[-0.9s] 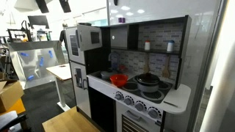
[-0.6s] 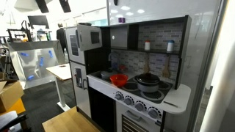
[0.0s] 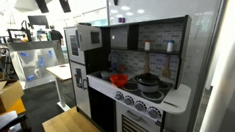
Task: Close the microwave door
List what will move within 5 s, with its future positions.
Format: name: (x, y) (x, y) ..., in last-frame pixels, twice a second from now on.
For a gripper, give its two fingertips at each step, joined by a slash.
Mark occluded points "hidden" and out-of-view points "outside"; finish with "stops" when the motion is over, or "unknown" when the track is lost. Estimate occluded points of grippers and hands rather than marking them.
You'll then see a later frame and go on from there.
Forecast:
gripper: (66, 12)/(46, 14) (66, 11)/(46, 13) (61, 13)/(45, 15) (54, 26)/(48, 26) (65, 29)/(64, 29) (75, 29)/(75, 29) (72, 29)/(72, 29) (62, 26)/(62, 26) (66, 25)/(66, 25) (74, 32)/(74, 32) (82, 37)/(82, 37)

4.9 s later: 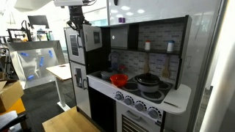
gray toy microwave door: (93, 37) (95, 37) (99, 37) (103, 37) (108, 37) (111, 37) (113, 37) stops
gripper: (81, 37)/(81, 37) (87, 37)/(87, 37) (95, 36)/(95, 36) (100, 38)/(100, 38) (105, 36)/(105, 36) (109, 34)/(109, 34) (112, 34)/(111, 34) (113, 34)/(113, 34) (113, 33)/(113, 33) (108, 24)/(108, 24) (78, 25)/(78, 25)

